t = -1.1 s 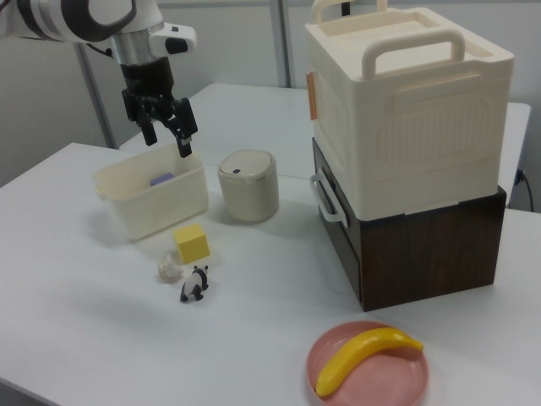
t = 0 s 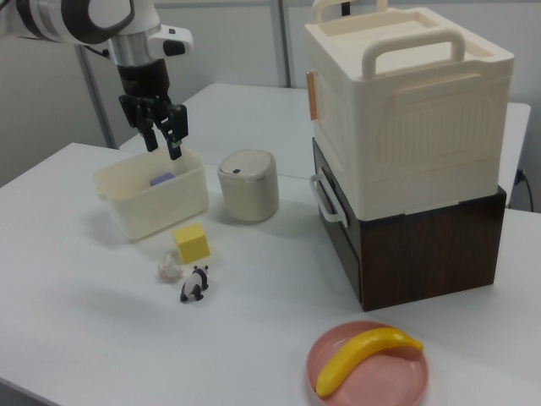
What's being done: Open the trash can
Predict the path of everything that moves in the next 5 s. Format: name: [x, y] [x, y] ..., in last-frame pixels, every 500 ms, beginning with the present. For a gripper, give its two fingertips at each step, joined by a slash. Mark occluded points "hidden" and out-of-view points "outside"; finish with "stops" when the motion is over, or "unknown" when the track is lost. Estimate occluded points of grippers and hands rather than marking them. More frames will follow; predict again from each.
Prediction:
small cream trash can: [249, 186] [249, 186] [249, 186] [249, 186] [249, 186] [249, 186] [249, 186] [249, 180] [249, 175] stops
robot gripper: [153, 150]/[175, 158] [169, 150]/[181, 154] [187, 149]/[191, 149] [217, 148]/[221, 147] [227, 157]/[230, 156] [236, 167]/[239, 165] [237, 172]/[240, 171] [233, 149]/[237, 148] [226, 131]/[232, 130] [200, 132]/[217, 136] [174, 134]/[202, 142]

